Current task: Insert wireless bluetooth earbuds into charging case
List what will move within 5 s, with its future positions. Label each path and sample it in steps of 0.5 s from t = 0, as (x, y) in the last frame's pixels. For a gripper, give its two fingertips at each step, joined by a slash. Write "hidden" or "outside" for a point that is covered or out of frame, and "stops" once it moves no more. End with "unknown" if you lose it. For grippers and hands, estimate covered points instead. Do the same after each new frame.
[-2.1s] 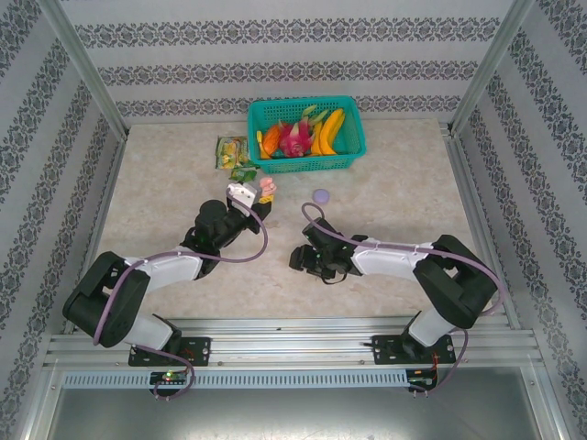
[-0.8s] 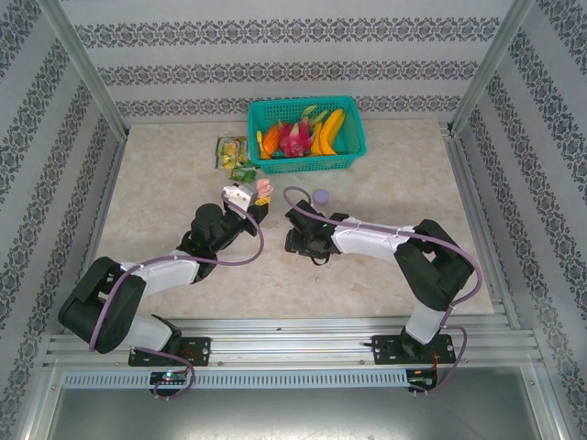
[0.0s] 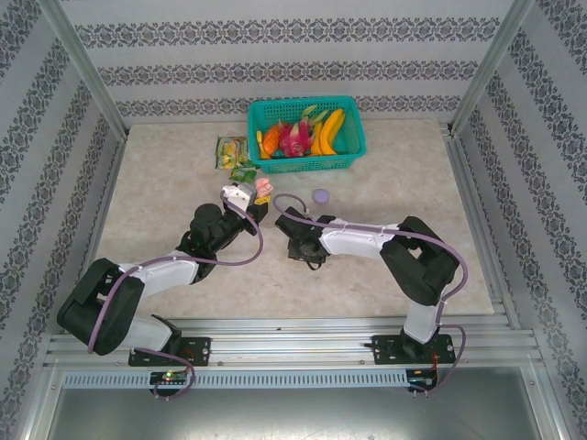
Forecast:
robot's right gripper: (295, 250)/(307, 252) (297, 252)/(305, 253) (302, 245)/(308, 244) (312, 240)/(319, 239) (315, 236)/(329, 237) (312, 239)/(327, 242) (312, 239)/(325, 240) stops

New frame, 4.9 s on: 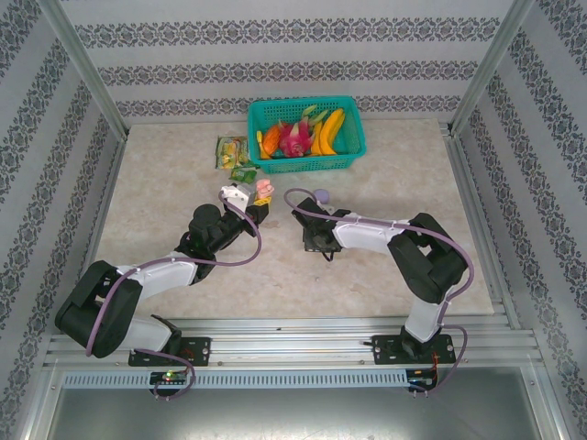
pink earbud charging case: (264, 189) (274, 196) (283, 203) (305, 191) (315, 180) (319, 184) (324, 187) (325, 186) (324, 184) stops
pink wireless earbud: hidden hidden hidden (320, 178) (320, 174) (326, 171) (333, 170) (332, 173) (327, 177) stops
robot's left gripper: (265, 193)/(270, 197) (268, 199)/(272, 203) (282, 211)/(285, 216) (306, 196)/(309, 201) (317, 185)/(320, 189) (320, 185)/(323, 189) (326, 196)/(327, 202) (327, 191)/(329, 197) (327, 190)/(329, 196) (327, 188)/(328, 194) (324, 184)/(327, 189)
robot's right gripper: (315, 240)/(320, 240) (321, 229)/(326, 229) (329, 194)/(335, 193) (320, 178)/(326, 175) (320, 175)/(325, 172) (322, 171)/(327, 169) (337, 169)/(341, 167) (334, 175)/(338, 172) (326, 179)/(329, 176) (327, 178)/(329, 176) (329, 182)/(333, 180)

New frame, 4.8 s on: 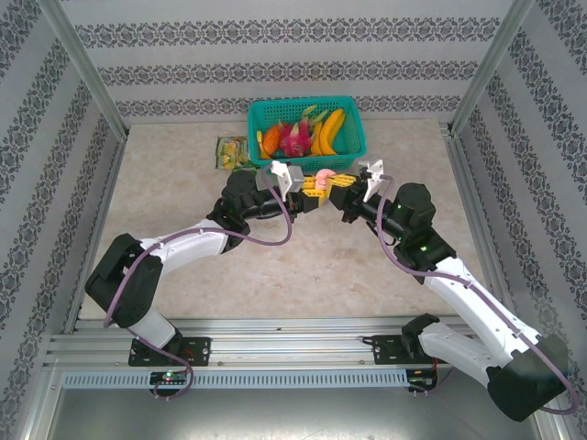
pink earbud charging case: (325, 180) (316, 188) (311, 188) (307, 186) (307, 186) (306, 185) (305, 184) (304, 182) stops
pink wireless earbud: (327, 178) hidden (375, 210) (375, 211) (376, 211) (371, 211) (365, 211) (359, 212) stops
robot's left gripper: (326, 186)/(328, 191) (317, 193)/(320, 197) (312, 194)/(316, 198) (307, 191)/(311, 195) (307, 191)/(311, 195) (307, 191)/(311, 195) (306, 190)/(309, 194) (304, 188)/(307, 192) stops
robot's right gripper: (327, 179)/(329, 177) (361, 187)/(374, 191) (384, 180)/(397, 191) (370, 184)/(381, 194) (369, 192)/(380, 202) (360, 201)/(372, 210) (343, 183)/(356, 191) (348, 189)/(360, 196) (352, 202)/(364, 209) (346, 193)/(362, 200) (348, 196)/(363, 196)

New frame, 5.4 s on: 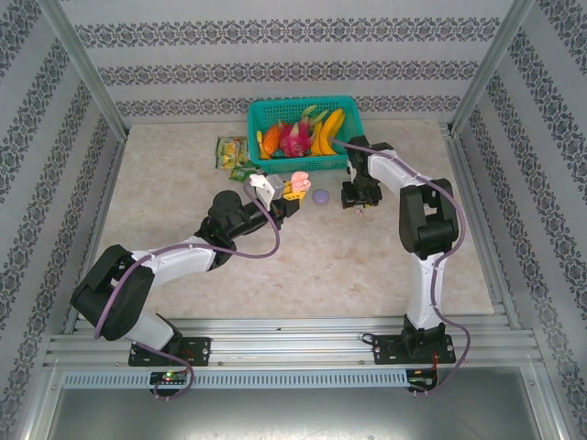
pink earbud charging case: (300, 181) (300, 181) (300, 181) (300, 181) (300, 181) (300, 186) (299, 193) (302, 197) (314, 186) (327, 176) (327, 176)
pink wireless earbud: (360, 214) (361, 214) (361, 214) (360, 216) (357, 220) hidden hidden hidden hidden (330, 170) (329, 170)
robot's left gripper: (300, 187)/(304, 191) (300, 187)/(304, 191) (300, 187)/(304, 191) (300, 187)/(304, 191) (300, 187)/(304, 191) (299, 191)/(303, 195) (295, 202)/(299, 207) (303, 201)/(306, 206) (322, 188)/(324, 193) (328, 180)/(331, 186) (328, 180)/(331, 186)
robot's right gripper: (350, 206)/(364, 204) (352, 210)/(365, 209) (353, 210)/(365, 209) (355, 210)/(362, 210) (354, 212)/(360, 212) (345, 220)/(351, 220) (338, 203)/(344, 203) (337, 172)/(344, 172) (329, 164)/(336, 162) (327, 170)/(334, 167) (326, 169)/(333, 166)

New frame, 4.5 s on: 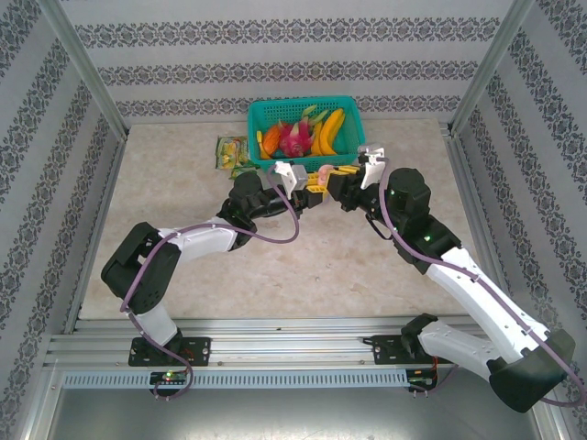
robot's right gripper: (327, 170)/(334, 167) (327, 169)/(333, 166) (324, 169)/(330, 166) (327, 169)/(334, 167) (327, 170)/(333, 168) (326, 172)/(331, 170) (329, 173)/(334, 171) (324, 173)/(329, 171) (320, 174)/(325, 171) (313, 173)/(325, 169) (312, 163)/(328, 159)

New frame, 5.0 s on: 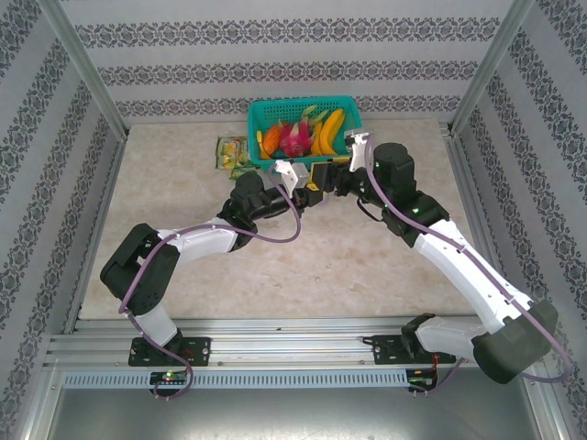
pink earbud charging case: hidden hidden hidden hidden hidden (327, 181) (328, 181) (325, 181) (318, 191) (302, 208) (285, 216)
robot's left gripper: (328, 178)/(330, 184) (328, 180)/(331, 186) (329, 184)/(331, 190) (329, 185)/(331, 190) (328, 185)/(331, 190) (328, 185)/(331, 190) (328, 186)/(331, 191) (326, 185)/(329, 191) (321, 188)/(324, 192) (301, 215)/(305, 216) (288, 226)/(295, 225)
robot's right gripper: (312, 163)/(328, 159) (323, 154)/(333, 154) (310, 166)/(319, 166) (310, 166)/(318, 166) (315, 177)/(323, 177) (324, 174)/(332, 174) (327, 153)/(336, 154) (319, 165)/(327, 165) (337, 181)/(349, 184) (349, 202)/(364, 207) (355, 204)/(373, 211)

